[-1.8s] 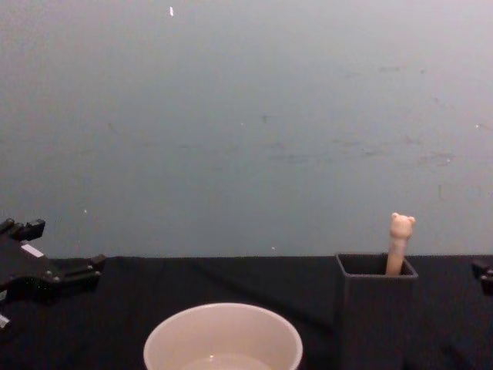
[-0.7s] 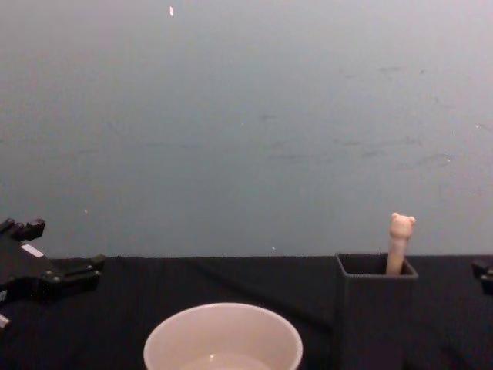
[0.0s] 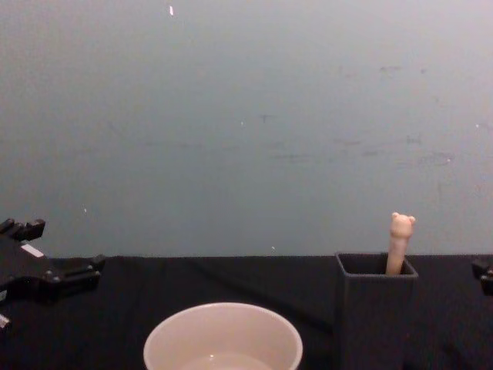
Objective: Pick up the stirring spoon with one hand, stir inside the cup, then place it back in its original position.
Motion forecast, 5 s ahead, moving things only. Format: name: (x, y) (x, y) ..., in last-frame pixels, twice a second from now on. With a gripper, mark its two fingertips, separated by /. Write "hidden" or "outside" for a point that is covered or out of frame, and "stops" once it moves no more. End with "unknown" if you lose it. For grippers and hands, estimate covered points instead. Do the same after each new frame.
metal spoon with bear-shaped handle: (390, 294) (390, 294) (390, 294) (390, 294) (389, 295) (389, 295) (388, 295) (388, 270) (383, 238) (358, 174) (306, 164)
robot's right gripper: (482, 268)/outside (476, 260)/outside (433, 250)/(478, 226) (377, 241)/(420, 222) (360, 242)/(402, 223) (363, 240)/(399, 224) (375, 234)/(391, 227) (380, 233)/(389, 229) (388, 160)/(398, 158) (391, 67)/(401, 66) (302, 80)/(312, 79)

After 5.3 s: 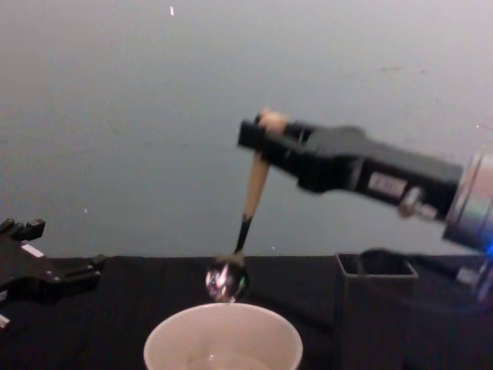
metal spoon with bear-shaped handle: (250, 207) (233, 274) (230, 300) (230, 307) (260, 296) (253, 324) (248, 311) (243, 299) (247, 293) (260, 309) (230, 335)
robot's right gripper: (247, 134)/(257, 130) (225, 208)/(235, 201) (218, 241)/(229, 233) (219, 248)/(229, 240) (250, 236)/(259, 228) (243, 259)/(253, 249) (196, 258)/(207, 247) (218, 233)/(228, 225) (237, 233)/(247, 225) (257, 244)/(267, 235) (205, 276)/(216, 264)

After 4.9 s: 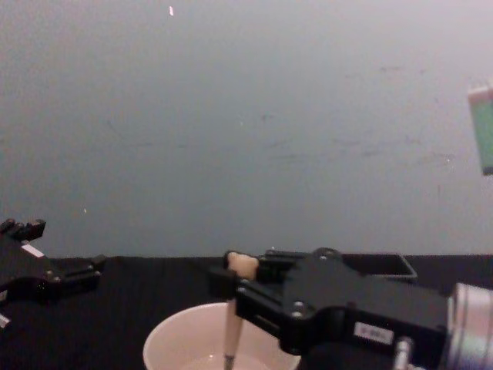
metal spoon with bear-shaped handle: (231, 341) (226, 311) (232, 293) (255, 295) (254, 318) (215, 320) (228, 303) (250, 298) (253, 306) (229, 326) (222, 313)
robot's right gripper: (217, 277)/(227, 266) (189, 243)/(200, 234) (222, 229)/(232, 221) (246, 230)/(256, 223) (248, 255)/(258, 245) (196, 260)/(207, 250) (218, 240)/(229, 232) (233, 237)/(244, 230) (260, 241)/(270, 233) (231, 275)/(242, 265) (206, 247)/(218, 239)

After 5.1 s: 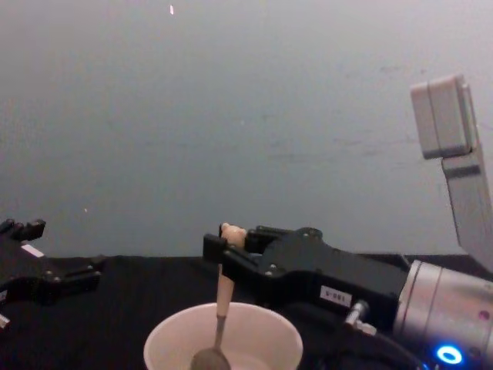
metal spoon with bear-shaped handle: (223, 306) (235, 305) (238, 302) (249, 256) (306, 204) (375, 154) (390, 182) (389, 229) (379, 266) (383, 284) (386, 287)
robot's right gripper: (212, 244)/(223, 237) (227, 244)/(238, 237) (229, 242)/(240, 234) (239, 204)/(250, 198) (304, 91)/(315, 88) (381, 62)/(392, 60) (404, 109)/(415, 105) (386, 159)/(397, 155) (374, 203)/(385, 200) (378, 222)/(389, 219) (379, 226)/(390, 223)

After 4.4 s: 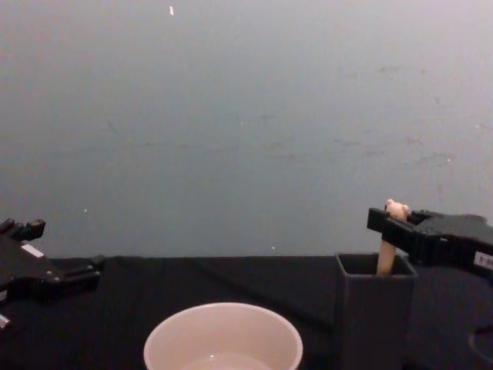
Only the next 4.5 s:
metal spoon with bear-shaped handle: (383, 283) (386, 286) (389, 290) stops
robot's right gripper: (377, 218)/(388, 216) (379, 226)/(390, 223) (372, 225)/(393, 220) (359, 227)/(404, 216) (393, 123)/(449, 118) (441, 214)/outside (429, 278)/(486, 260) stops

